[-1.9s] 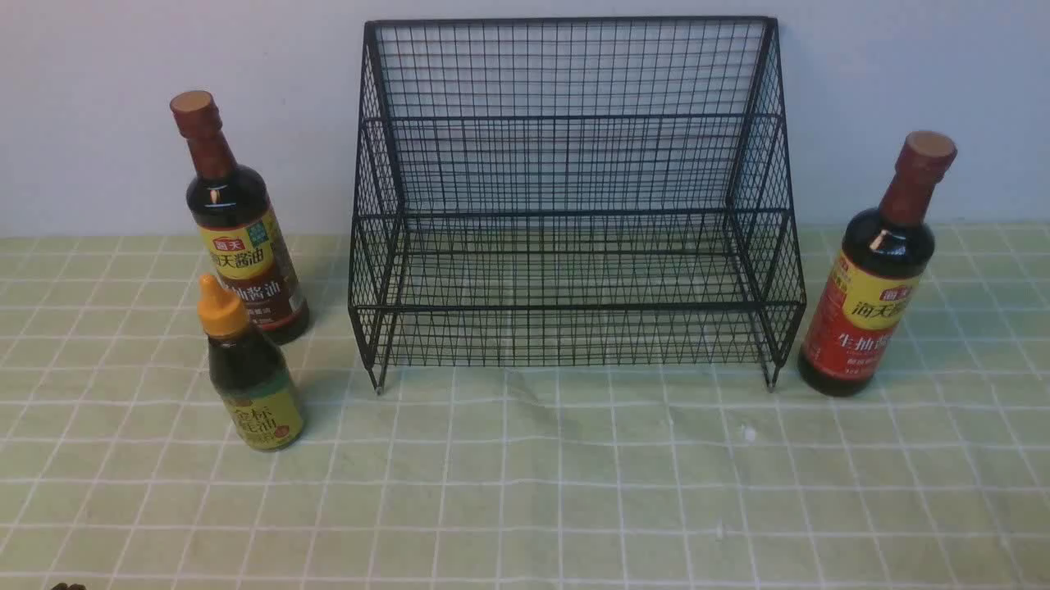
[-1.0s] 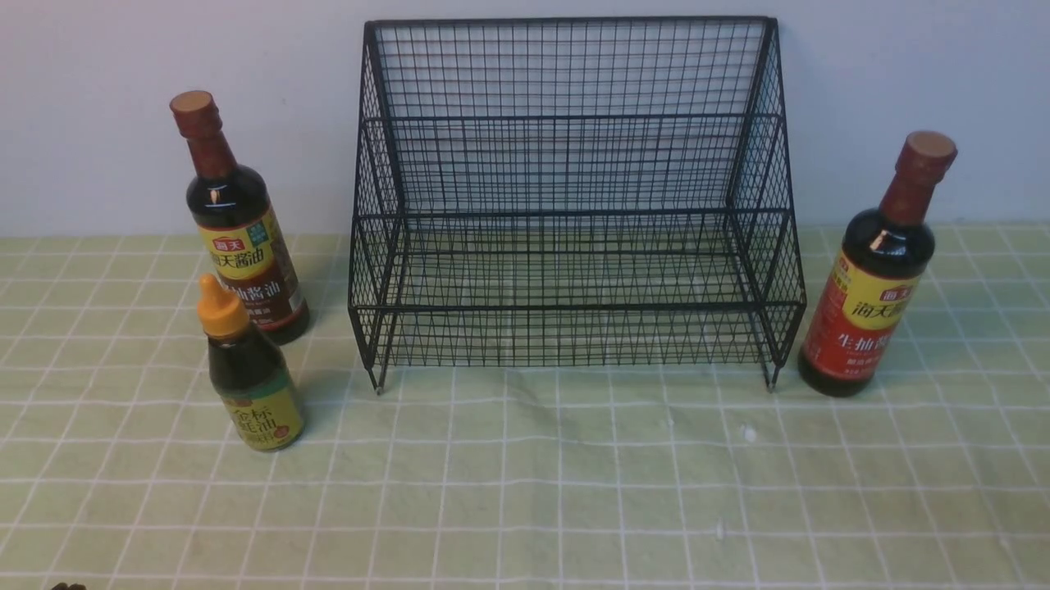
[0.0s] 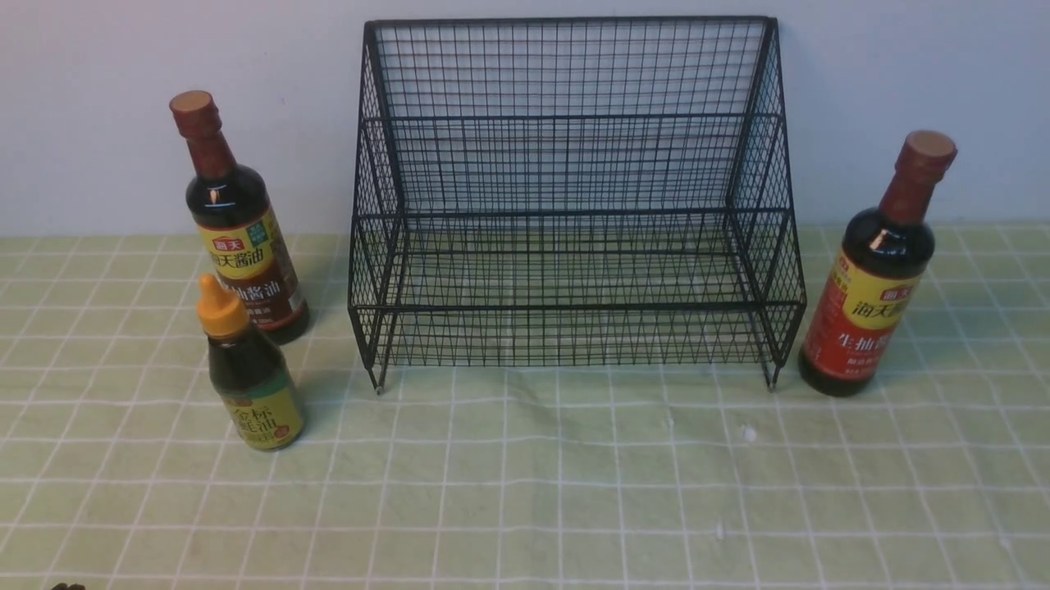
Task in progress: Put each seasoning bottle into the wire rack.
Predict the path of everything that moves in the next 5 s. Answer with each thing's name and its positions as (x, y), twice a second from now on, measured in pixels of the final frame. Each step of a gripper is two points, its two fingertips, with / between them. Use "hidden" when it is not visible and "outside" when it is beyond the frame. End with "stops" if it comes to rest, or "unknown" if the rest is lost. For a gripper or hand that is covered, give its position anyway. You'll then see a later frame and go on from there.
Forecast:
soy sauce bottle with red label: (874, 275) (874, 275) (874, 275) (901, 270) (927, 52) (746, 48) (724, 147) (724, 177) (713, 177) (703, 177) (701, 177)
robot's right gripper: outside (919, 78)/(987, 75) (873, 147)/(954, 143) (908, 161)/(949, 153) outside outside (717, 51)/(752, 47) (725, 44)/(783, 39) outside outside outside

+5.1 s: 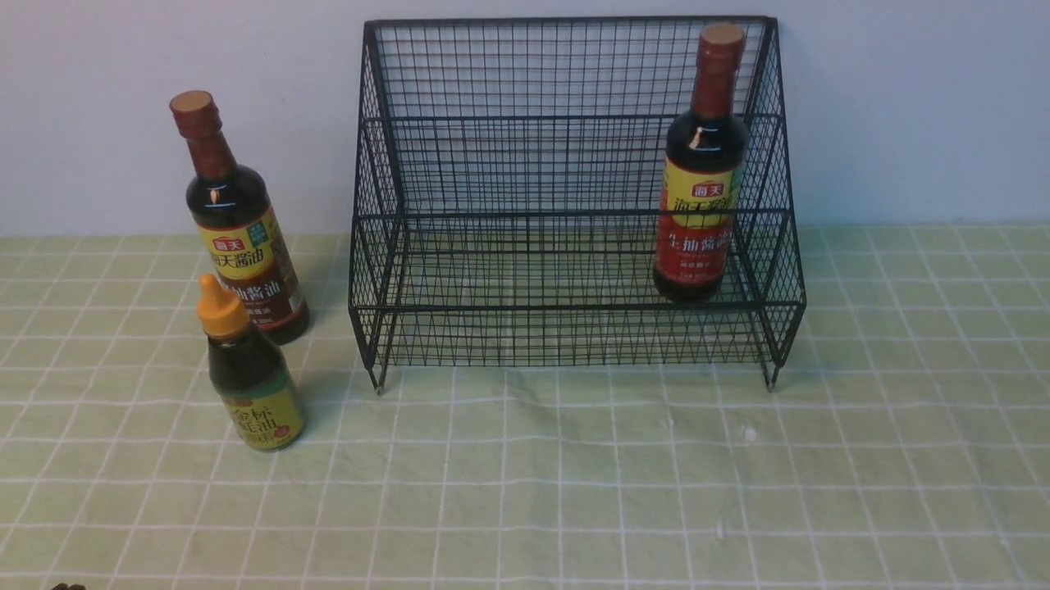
small bottle with orange cap: (251, 370) (251, 370) (251, 370) (251, 370) (251, 370) (251, 370) (251, 370) (251, 370) (253, 367) (256, 362) (228, 241)
robot's left gripper: outside outside outside outside outside outside outside (54, 385)/(100, 387) (178, 291)/(250, 300) (219, 299)/(259, 300) (178, 149)/(221, 155)

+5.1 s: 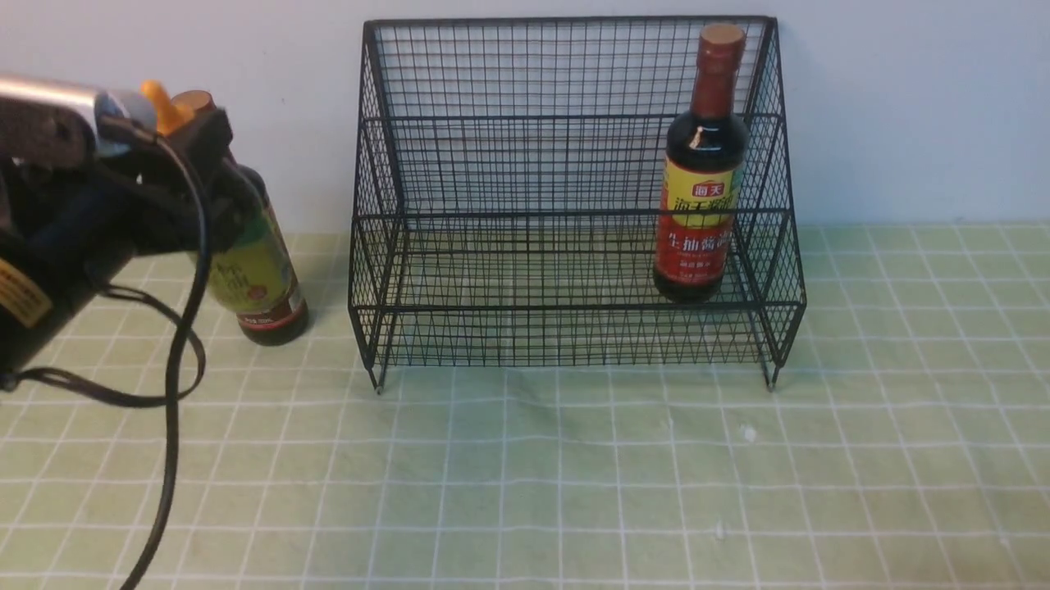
small bottle with orange cap: (221, 215) (411, 198) (437, 249) (436, 270) stops
soy sauce bottle with brown label: (240, 231) (240, 231) (240, 231) (240, 231) (240, 231) (239, 231) (235, 214) (215, 86) (257, 9) (379, 45) (415, 100)
robot's left gripper: (180, 105)/(223, 111) (415, 103)/(450, 116) (440, 176)/(470, 186) (407, 190)/(458, 200) (162, 24)/(233, 28) (156, 90)/(216, 85) (202, 134)/(242, 133) outside outside outside outside

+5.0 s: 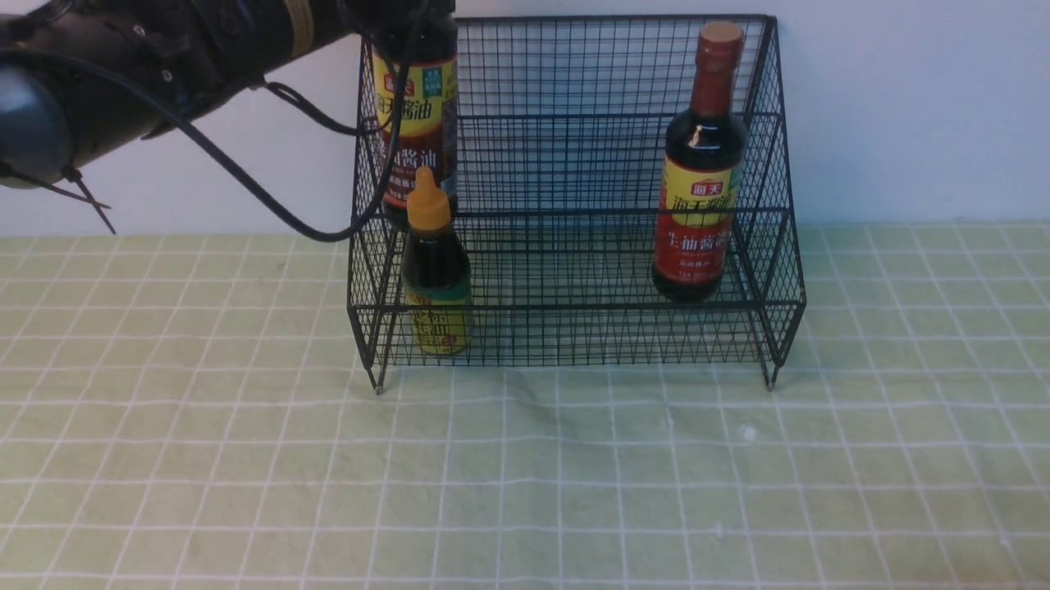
soy sauce bottle with brown label: (415, 100) (453, 151) (469, 178) stops
robot's left gripper: outside (461, 47)/(491, 55) (457, 48)/(497, 56) outside outside outside outside outside outside outside outside

